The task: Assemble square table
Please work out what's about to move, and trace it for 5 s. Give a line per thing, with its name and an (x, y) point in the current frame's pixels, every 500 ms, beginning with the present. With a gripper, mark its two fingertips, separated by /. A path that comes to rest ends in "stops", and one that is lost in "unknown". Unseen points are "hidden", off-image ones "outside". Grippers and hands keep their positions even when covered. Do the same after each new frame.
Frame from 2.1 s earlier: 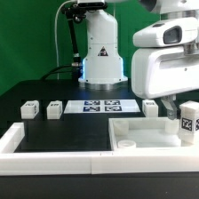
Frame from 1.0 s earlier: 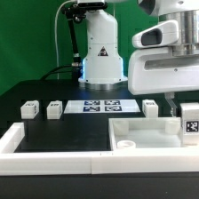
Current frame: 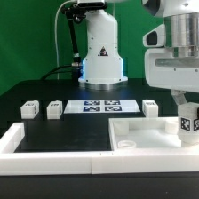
gripper: (188, 115)/outside (181, 114)/outside (175, 116)/outside (177, 117)/outside (177, 118)/outside (185, 117)/outside (184, 117)/outside (183, 116)/outside (185, 116)/outside (180, 115)/outside (174, 116)/outside

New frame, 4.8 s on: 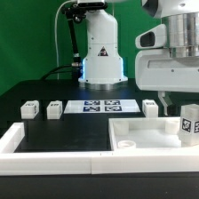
gripper: (175, 115)/outside (173, 117)/outside (174, 118)/outside (184, 117)/outside (184, 117)/outside (184, 116)/outside (186, 115)/outside (177, 114)/outside (173, 116)/outside (172, 117)/outside (173, 118)/outside

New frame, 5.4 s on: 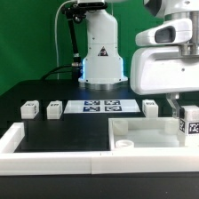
gripper: (180, 117)/outside (182, 117)/outside (183, 116)/outside (184, 115)/outside (187, 115)/(197, 118) (185, 113)/outside (179, 114)/outside (175, 115)/outside (174, 117)/outside (177, 117)/outside (184, 117)/outside

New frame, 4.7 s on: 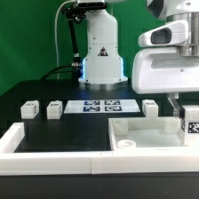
white table leg: (191, 126) (192, 126) (191, 126) (185, 126) (180, 126) stops
white square tabletop: (152, 136) (152, 136) (152, 136) (149, 136) (147, 135) stops
gripper: (181, 117)/outside (184, 117)/outside (181, 117)/(197, 118) (173, 117)/(190, 118) (164, 116)/outside (169, 102)/outside (163, 95)/(197, 96) (160, 95)/(196, 94) (148, 95)/(181, 94) (147, 96)/(181, 95) (145, 100)/(177, 99)

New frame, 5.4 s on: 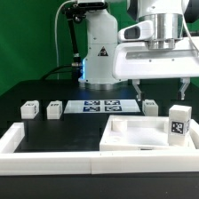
white square tabletop: (146, 135) (146, 135) (146, 135) (146, 135) (146, 135) (146, 135) (146, 135) (146, 135) (146, 135) (145, 136) (143, 136)
gripper: (145, 100)/(177, 99) (143, 100)/(172, 99) (140, 100)/(168, 99) (139, 100)/(167, 100) (138, 100)/(166, 100) (138, 101)/(166, 100) (138, 98)/(165, 96) (138, 97)/(164, 94) (137, 100)/(163, 99) (132, 102)/(157, 103) (132, 102)/(157, 104)

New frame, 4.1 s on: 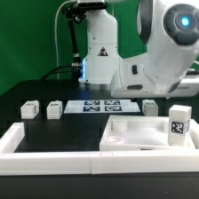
white square tabletop: (146, 135) (144, 136) (143, 136) stops
white table leg: (150, 108) (150, 108) (150, 108) (150, 108) (146, 108) (143, 105) (137, 94) (134, 89) (130, 85) (129, 88) (122, 84)
gripper: (136, 100)/(161, 100) (131, 101)/(156, 102) (133, 103)/(158, 104) (135, 107)/(160, 108) (138, 107)/(152, 108) (138, 107)/(150, 108) (130, 85)/(142, 86) (128, 81)/(141, 81) (122, 77)/(136, 76) (123, 73)/(137, 73) (111, 68)/(126, 67)

